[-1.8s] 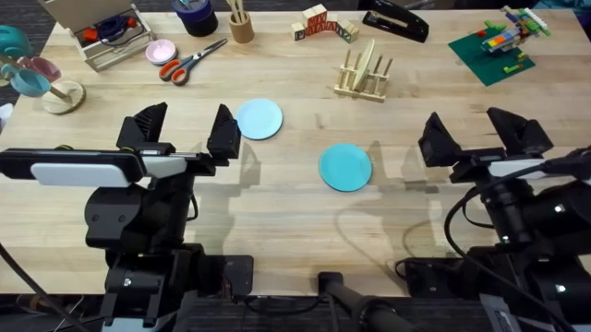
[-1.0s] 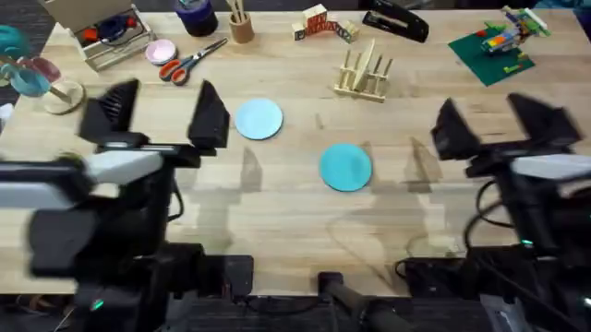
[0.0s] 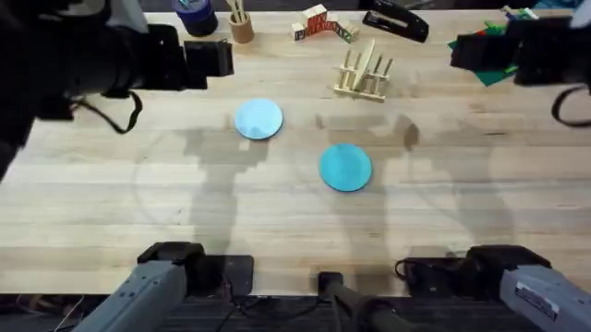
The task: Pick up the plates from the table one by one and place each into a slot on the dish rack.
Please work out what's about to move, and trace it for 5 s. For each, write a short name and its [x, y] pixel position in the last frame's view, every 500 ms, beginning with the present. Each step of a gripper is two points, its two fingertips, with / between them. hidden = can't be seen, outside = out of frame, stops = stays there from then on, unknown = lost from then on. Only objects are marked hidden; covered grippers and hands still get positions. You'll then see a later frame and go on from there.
robot's left gripper: [157, 56]/[215, 57] [178, 64]/[215, 64] [208, 74]/[208, 74] [235, 98]/[235, 98] [241, 109]/[241, 109] [247, 114]/[247, 114] stops
robot's right gripper: [462, 50]/[522, 49] [450, 53]/[506, 52] [450, 53]/[506, 52] [450, 53]/[506, 52] [450, 53]/[506, 52] [450, 54]/[506, 53] [437, 57]/[487, 57] [352, 72]/[391, 74] [285, 94]/[321, 99] [260, 103]/[293, 114] [255, 101]/[285, 115]

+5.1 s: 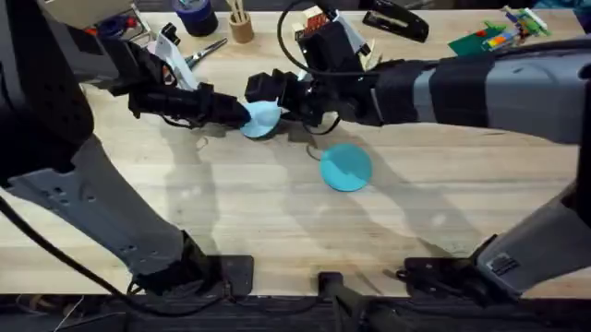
light blue plate: [260, 116] [260, 116] [258, 114] [274, 108] [322, 99] [375, 75] [407, 33] [405, 26] [395, 35] [398, 40] [397, 45]
robot's left gripper: [247, 114]/[247, 114] [247, 114]/[247, 114] [247, 113]/[247, 113] [241, 106]/[241, 106] [246, 83]/[246, 83] [262, 76]/[262, 76] [238, 58]/[286, 84] stops
robot's right gripper: [254, 99]/[283, 114] [258, 106]/[276, 117] [268, 109]/[268, 109] [277, 109]/[277, 109] [335, 95]/[335, 96] [391, 59]/[391, 59] [433, 14]/[434, 14] outside [408, 17]/[408, 17] [417, 20]/[418, 20] [407, 30]/[408, 30]

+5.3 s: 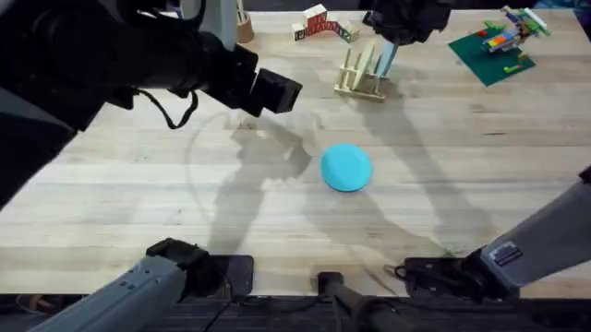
light blue plate: [389, 53] [381, 59] [378, 64] stops
robot's left gripper: [237, 59]/[285, 84] [237, 59]/[285, 84] [237, 59]/[285, 84] [237, 59]/[285, 84] [237, 59]/[285, 84] [237, 59]/[285, 84] [237, 59]/[285, 84] [236, 69]/[284, 92] [234, 83]/[283, 98] [288, 107]/[288, 107] [324, 123]/[324, 123]
robot's right gripper: [400, 38]/[400, 38] [388, 46]/[388, 46] [386, 56]/[386, 56] [384, 56]/[387, 57] [386, 51]/[391, 51] [392, 12]/[446, 20] [418, 26]/[486, 34] [444, 52]/[516, 61] [422, 115]/[483, 112] [422, 120]/[483, 116] [422, 121]/[483, 115]

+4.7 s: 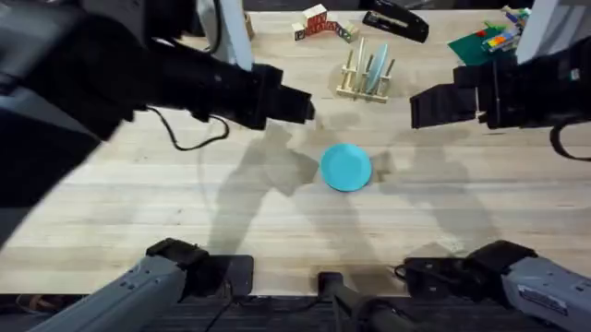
robot's left gripper: [309, 110]/[310, 110] [323, 137]/[323, 137] [333, 149]/[333, 149] [337, 153]/[337, 153] [336, 159]/[336, 159] [339, 159]/[339, 159] [342, 158]/[342, 158] [343, 158]/[343, 158] stops
robot's right gripper: [422, 120]/[483, 116] [422, 121]/[483, 115] [422, 121]/[482, 115] [422, 121]/[483, 115] [422, 121]/[483, 115] [422, 122]/[482, 115] [422, 122]/[482, 114] [422, 122]/[482, 114] [422, 122]/[481, 115] [414, 127]/[471, 124] [384, 158]/[430, 165]

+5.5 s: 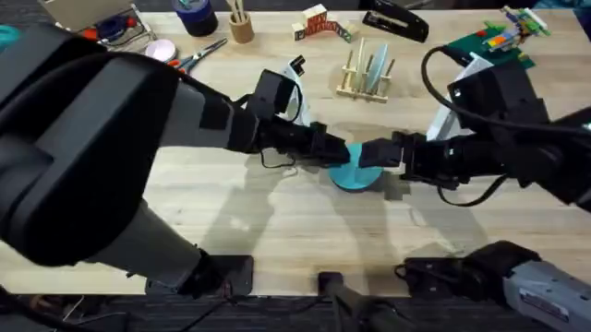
teal plate: [356, 166] [356, 166] [355, 165] [353, 163] [357, 158] [380, 144] [421, 110] [434, 64] [425, 24] [425, 13] [428, 19]
robot's left gripper: [347, 156]/[347, 156] [347, 156]/[347, 156] [347, 156]/[347, 156] [345, 154]/[346, 154] [344, 153]/[344, 153] [330, 123]/[330, 123] [275, 113]/[275, 113] [246, 92]/[252, 94] [223, 72]/[273, 96] stops
robot's right gripper: [365, 164]/[402, 176] [361, 157]/[391, 173] [363, 164]/[375, 171] [367, 161]/[368, 162] [367, 158]/[367, 158] [388, 144]/[388, 144] [439, 104]/[439, 104] [456, 55]/[456, 55] [442, 1]/[442, 1] outside outside

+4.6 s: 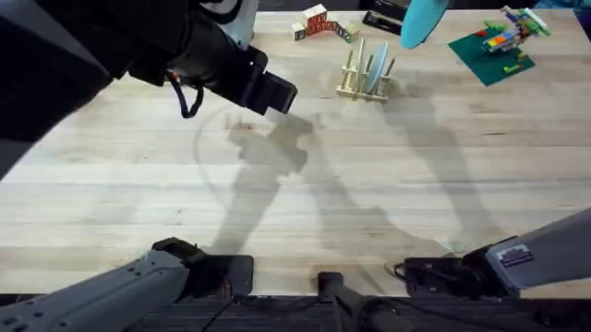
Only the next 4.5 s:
teal plate: [426, 13] [427, 21] [424, 30] [413, 40] [408, 46] [398, 55] [394, 61] [390, 66] stops
robot's right gripper: outside outside [449, 4]/[449, 4] [426, 22]/[426, 22] [424, 30]/[424, 30] [409, 39]/[409, 39] [400, 52]/[400, 52] [398, 52]/[402, 52] [400, 54]/[404, 54] [435, 5]/[459, 7]

